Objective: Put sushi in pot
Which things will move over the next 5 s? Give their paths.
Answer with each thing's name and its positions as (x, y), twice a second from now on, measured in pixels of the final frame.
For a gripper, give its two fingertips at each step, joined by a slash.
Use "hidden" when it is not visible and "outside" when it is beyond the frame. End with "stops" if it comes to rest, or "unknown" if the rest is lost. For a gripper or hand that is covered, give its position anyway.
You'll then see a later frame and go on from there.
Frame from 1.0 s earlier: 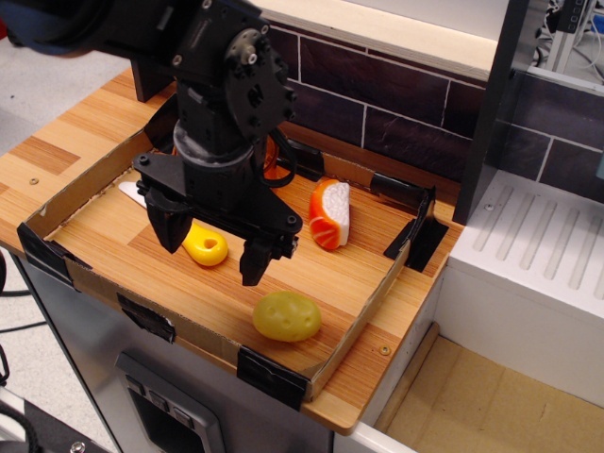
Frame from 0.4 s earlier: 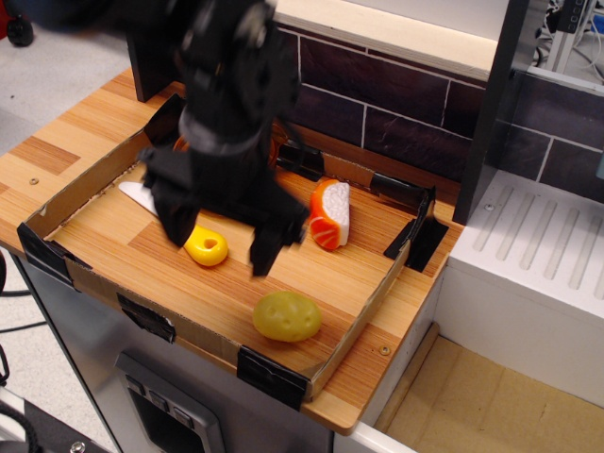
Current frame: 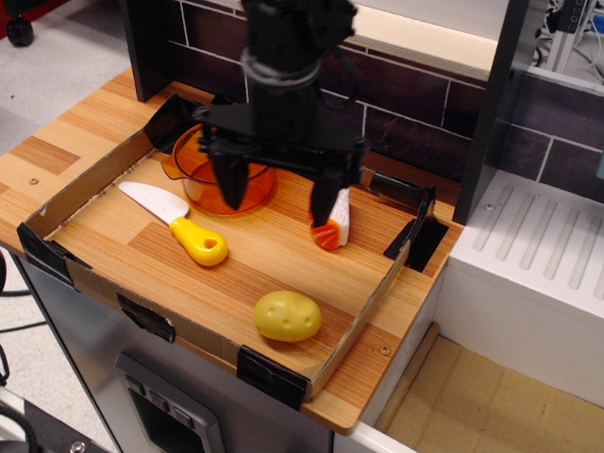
orange and white salmon sushi: (329, 214) (329, 214) (329, 214) (334, 213) (342, 210) (312, 183) (259, 143) (218, 114) (227, 130) (222, 153) (215, 175)
black robot gripper: (234, 208)/(318, 225) (278, 208)/(359, 208) (300, 217)/(375, 210) (308, 226)/(373, 220) (313, 230)/(371, 224) (284, 205)/(340, 198) (232, 167)/(287, 158) (192, 139)/(245, 129) (202, 153)/(254, 144) (199, 150)/(260, 138) (189, 121)/(261, 105)

